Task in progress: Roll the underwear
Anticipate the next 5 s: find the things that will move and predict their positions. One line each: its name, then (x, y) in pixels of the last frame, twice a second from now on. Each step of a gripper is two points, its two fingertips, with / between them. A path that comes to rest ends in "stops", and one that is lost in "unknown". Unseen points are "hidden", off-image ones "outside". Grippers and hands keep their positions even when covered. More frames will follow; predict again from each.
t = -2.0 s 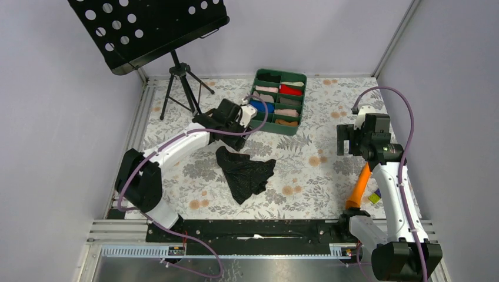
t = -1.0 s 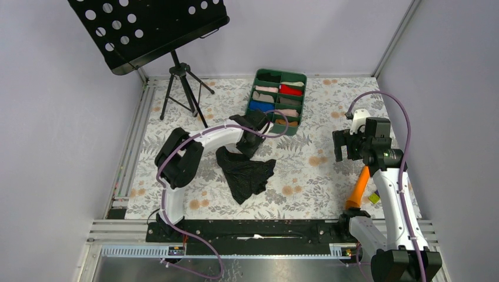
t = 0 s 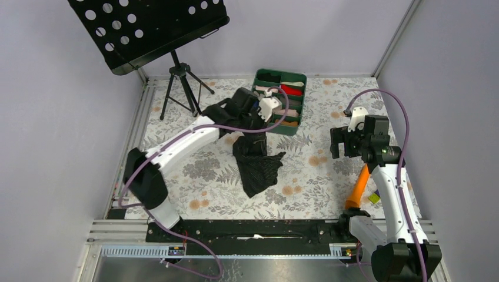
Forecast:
black striped underwear: (257, 164) (250, 166) (236, 169) (236, 169) (236, 169) (236, 169) (256, 166) (266, 165) (266, 165) (266, 165) (264, 157)
robot's left gripper: (264, 138)/(265, 138) (223, 140)/(224, 140) (191, 154)/(200, 161) (181, 144)/(200, 153) (180, 162)/(195, 170) (178, 154)/(194, 159) (193, 159)/(206, 159) (214, 151)/(223, 149) (220, 149)/(228, 146) (226, 148)/(232, 147) (227, 145)/(228, 144)
robot's right gripper: (331, 148)/(353, 144) (322, 148)/(342, 142) (286, 142)/(301, 132) (251, 147)/(259, 138) (242, 152)/(249, 143) (247, 146)/(247, 146) (270, 146)/(270, 146) (283, 153)/(283, 153) (284, 153)/(284, 153) (284, 153)/(284, 153) (289, 149)/(289, 149)

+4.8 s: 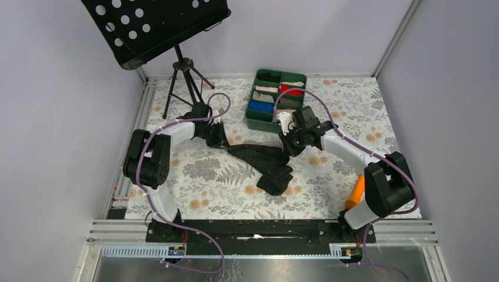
black striped underwear: (266, 165) (261, 141) (260, 142) (263, 158) (266, 175) (268, 174) (270, 173) (270, 170) (273, 167) stops
robot's left gripper: (229, 148)/(230, 148) (219, 118)/(220, 118) (218, 129)/(219, 130) (216, 149)/(217, 149) (229, 141)/(230, 142) (229, 133)/(238, 136) (233, 157)/(238, 160) (229, 168)/(234, 171) (227, 162)/(233, 166) (228, 140)/(236, 141) (235, 139)/(240, 139)
robot's right gripper: (285, 153)/(285, 153) (299, 122)/(299, 122) (304, 130)/(304, 130) (299, 158)/(299, 158) (306, 157)/(306, 157) (310, 142)/(318, 140) (304, 153)/(304, 153) (301, 154)/(301, 154) (300, 139)/(300, 139) (303, 135)/(306, 135) (302, 145)/(306, 144)

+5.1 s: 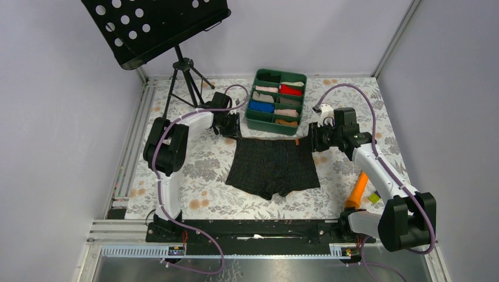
black striped underwear: (273, 167) (273, 167) (271, 168) (271, 168) (269, 168) (268, 168) (245, 174) (242, 175) (247, 175) (251, 177) (251, 178)
robot's left gripper: (238, 138)/(241, 138) (239, 139)/(240, 139) (234, 144)/(234, 144) (232, 145)/(232, 145) (231, 144)/(231, 144) (230, 144)/(231, 144) (222, 140)/(223, 140) (228, 129)/(228, 129) (250, 133)/(250, 133) (265, 143)/(265, 143) (271, 151)/(272, 151)
robot's right gripper: (302, 146)/(306, 144) (278, 155)/(280, 152) (235, 176)/(235, 173) (224, 189)/(222, 180) (226, 194)/(223, 185) (223, 193)/(222, 188) (205, 180)/(205, 180) (209, 176)/(209, 176) (232, 176)/(232, 176) (244, 185)/(244, 185) (254, 193)/(254, 193)

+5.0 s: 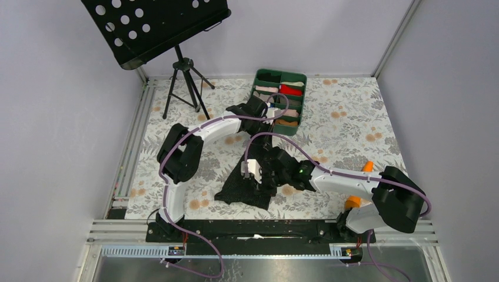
robot's left gripper: (272, 151)/(272, 151) (275, 156)/(276, 156) (276, 158)/(276, 158) (278, 160)/(278, 160) (277, 158)/(277, 158) (277, 157)/(277, 157) (277, 155)/(278, 155) (279, 158)/(279, 158) (278, 150)/(286, 152) (259, 160)/(263, 163) (253, 175)/(256, 178)
robot's right gripper: (254, 193)/(254, 193) (256, 194)/(256, 194) (259, 198)/(259, 193) (293, 157)/(297, 155) (295, 168)/(300, 170) (284, 161)/(290, 164) (283, 160)/(284, 160) (283, 160)/(284, 161) (282, 158)/(289, 163) (279, 153)/(287, 158) (282, 159)/(285, 161)

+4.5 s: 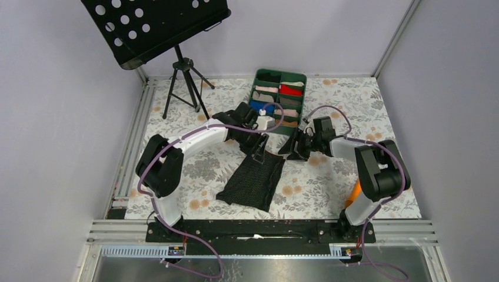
black striped underwear: (253, 181) (253, 180) (253, 180) (253, 180) (254, 180) (254, 179) (254, 179) (254, 179) (258, 174) (264, 168) (267, 166)
robot's left gripper: (259, 159)/(264, 162) (254, 175)/(256, 178) (253, 164)/(256, 168) (233, 158)/(238, 161) (235, 175)/(238, 178) (244, 157)/(247, 161) (236, 162)/(239, 167) (229, 172)/(232, 177) (240, 147)/(242, 154) (241, 142)/(244, 149) (244, 174)/(245, 181)
robot's right gripper: (279, 152)/(287, 157) (282, 159)/(285, 161) (284, 159)/(288, 160) (276, 144)/(280, 142) (266, 157)/(267, 156) (276, 162)/(276, 162) (271, 152)/(272, 151) (269, 155)/(269, 155) (287, 153)/(287, 153) (284, 151)/(287, 151) (285, 163)/(287, 163)

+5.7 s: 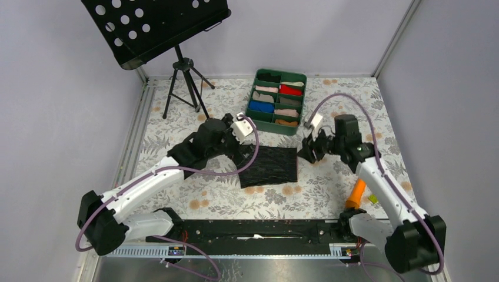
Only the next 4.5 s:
robot's left gripper: (236, 132)/(251, 152) (236, 152)/(248, 169) (233, 163)/(238, 180) (236, 170)/(236, 186) (243, 182)/(241, 191) (244, 182)/(242, 189) (242, 184)/(242, 185) (242, 176)/(242, 177) (249, 160)/(249, 161) (255, 148)/(255, 148)
robot's right gripper: (296, 154)/(301, 146) (294, 188)/(293, 178) (294, 186)/(293, 177) (292, 181)/(292, 181) (291, 184)/(291, 184) (291, 185)/(290, 184) (291, 186)/(291, 186) (293, 191)/(293, 190) (297, 181)/(297, 181) (301, 169)/(301, 169)

